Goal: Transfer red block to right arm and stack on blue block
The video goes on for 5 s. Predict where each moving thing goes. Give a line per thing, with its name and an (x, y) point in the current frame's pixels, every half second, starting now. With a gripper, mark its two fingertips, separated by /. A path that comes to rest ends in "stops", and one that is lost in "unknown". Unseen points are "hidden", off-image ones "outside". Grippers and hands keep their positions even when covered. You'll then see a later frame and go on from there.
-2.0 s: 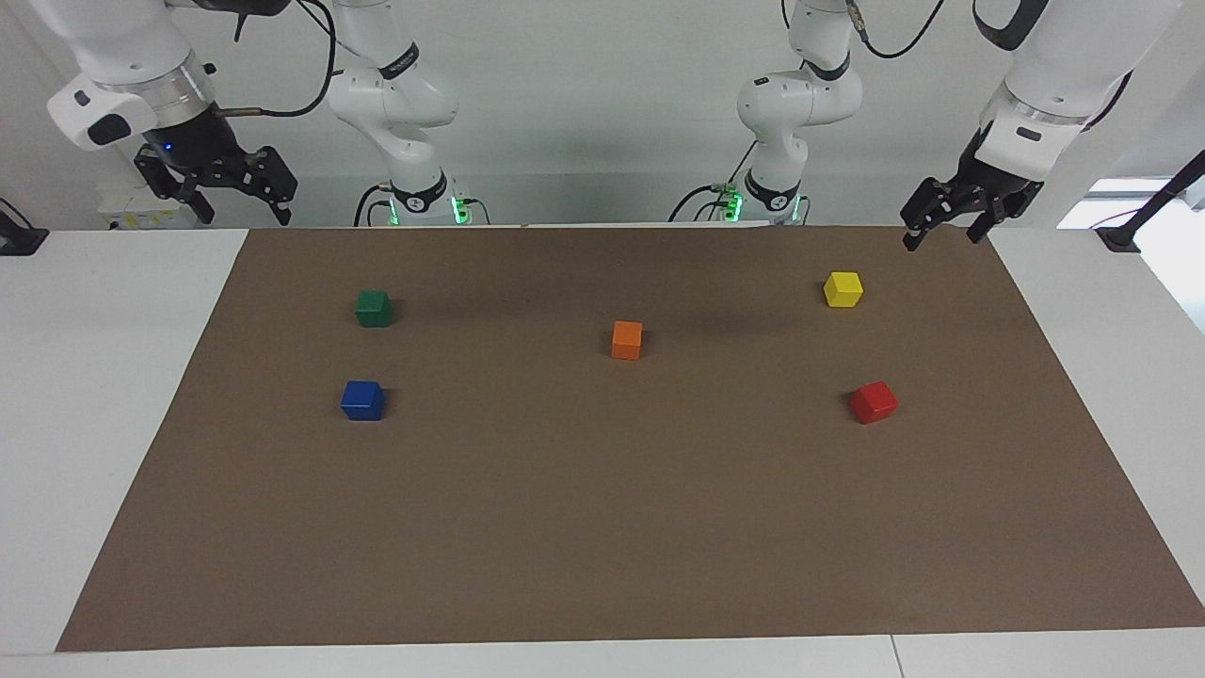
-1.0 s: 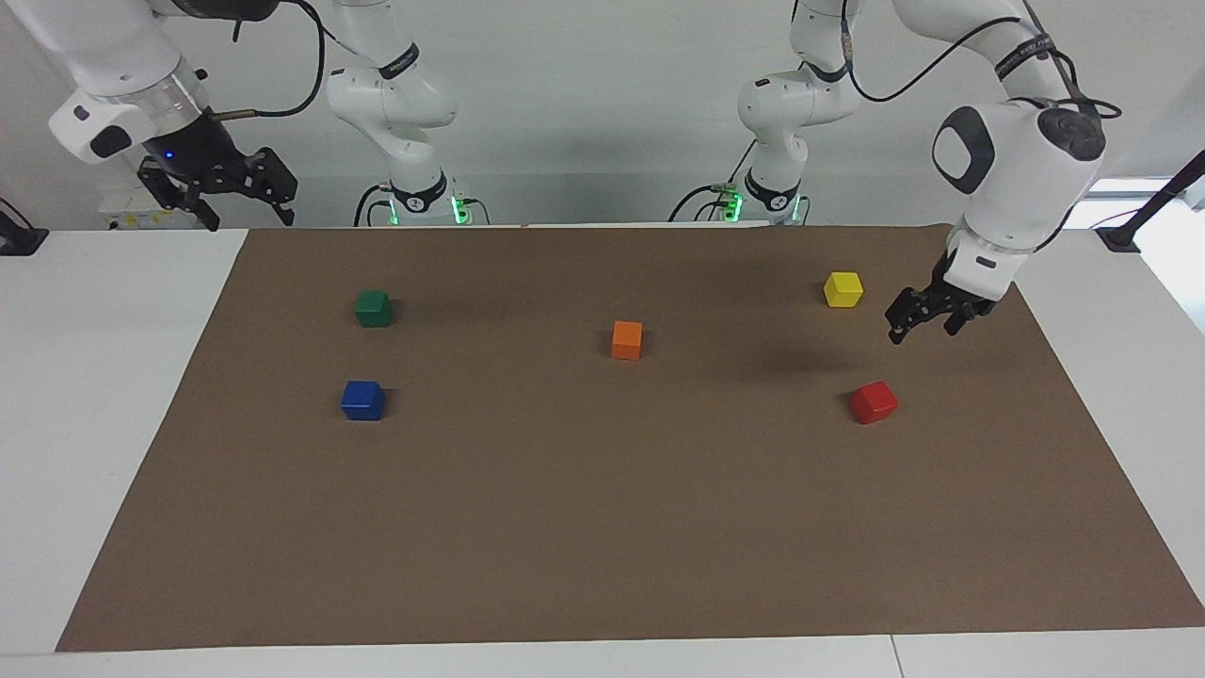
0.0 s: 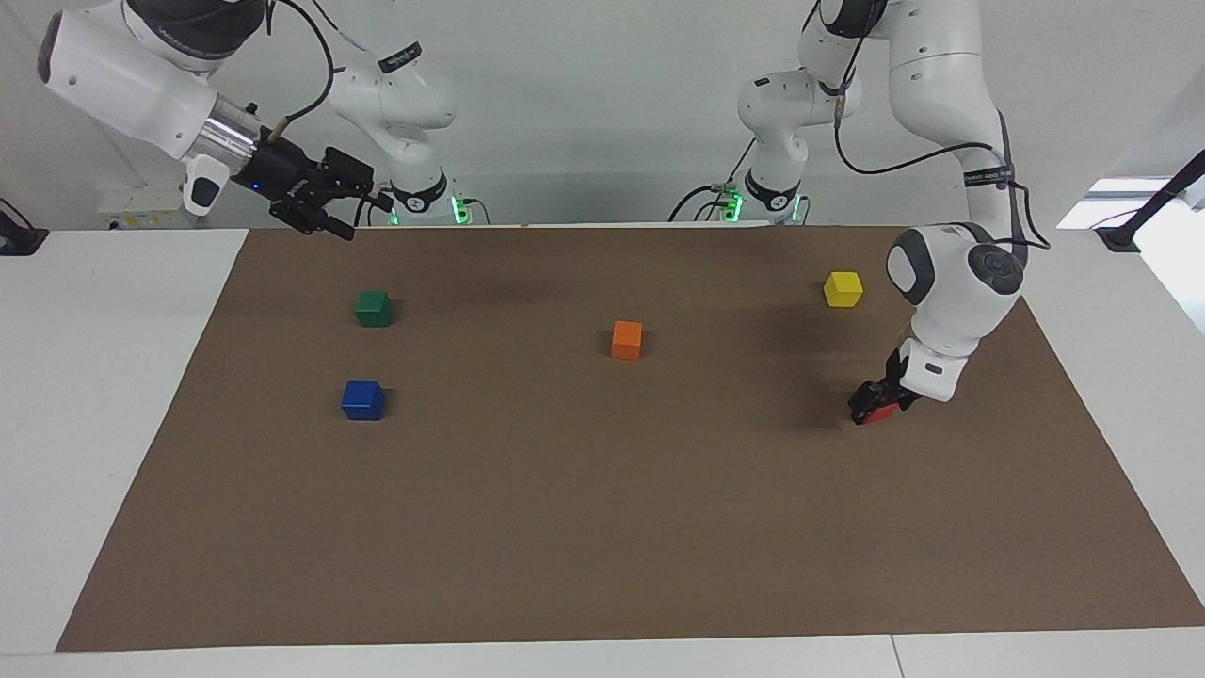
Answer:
red block: (874, 401) (872, 399) (856, 327) (755, 211) (648, 161) (611, 177) (614, 186) stops
robot's left gripper: (860, 422)/(901, 409) (856, 416)/(880, 408) (843, 346)/(868, 333) (748, 238)/(764, 219) (627, 175)/(633, 152) (613, 211)/(612, 188) (616, 212)/(614, 189) (609, 222)/(607, 200) (607, 220)/(606, 198) (606, 217)/(604, 195) (618, 220)/(615, 182)
robot's right gripper: (355, 234)/(391, 208) (356, 254)/(382, 218) (421, 252)/(441, 204) (479, 241)/(475, 186) (506, 258)/(473, 216) (549, 250)/(507, 216) (588, 239)/(541, 210) (627, 223)/(581, 194) (631, 210)/(591, 186) (628, 203)/(598, 185) (628, 199)/(598, 181)

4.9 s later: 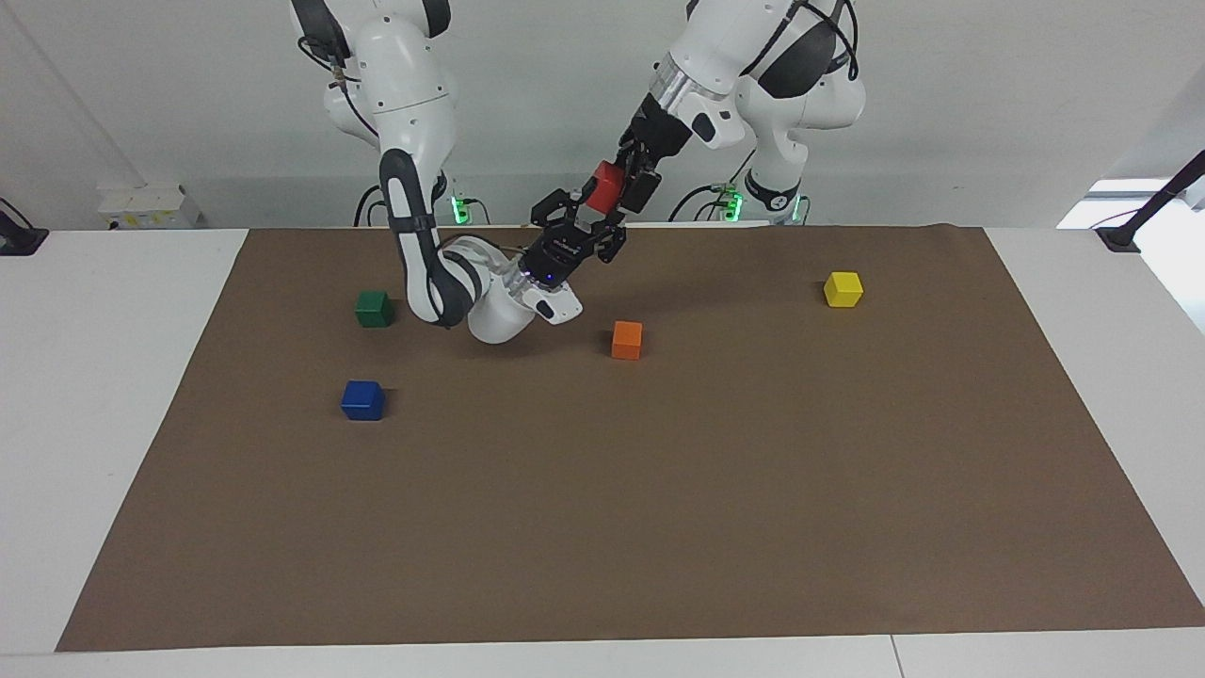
red block: (608, 188) (617, 199) (572, 244) (479, 284) (389, 326) (354, 364) (352, 381) stops
robot's left gripper: (611, 219)/(609, 182) (706, 251)/(698, 210) (846, 281)/(843, 251) (888, 276)/(922, 250) (938, 252)/(992, 231) (896, 270)/(954, 252) (909, 262)/(964, 246) (906, 262)/(960, 245) (907, 261)/(962, 245) (891, 264)/(947, 250) (886, 264)/(942, 251)
robot's right gripper: (628, 200)/(598, 182) (635, 211)/(608, 190) (590, 268)/(581, 242) (476, 298)/(491, 277) (370, 342)/(400, 334) (329, 374)/(363, 376) (338, 387)/(370, 392) (339, 390)/(371, 394) (336, 390)/(373, 395) (326, 386)/(379, 394) (278, 351)/(343, 351)

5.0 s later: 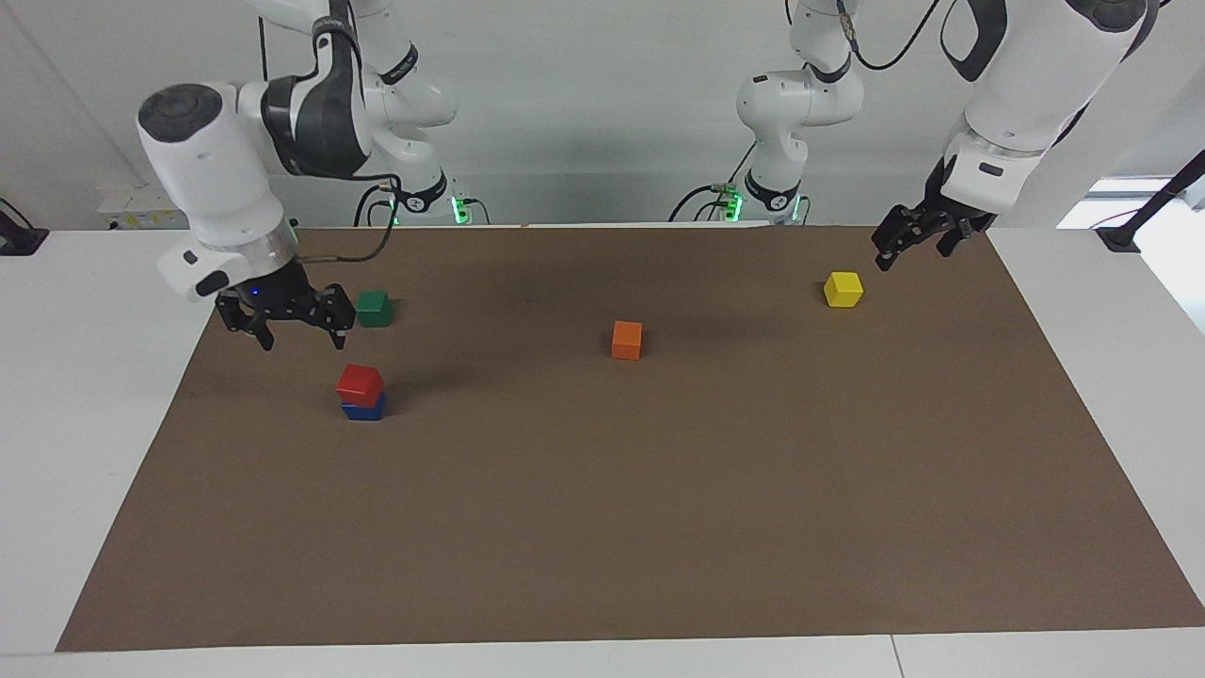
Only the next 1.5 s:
robot's right gripper: (272, 344)/(338, 343) (237, 243)/(308, 242) (202, 202)/(276, 200) (194, 218)/(267, 216)

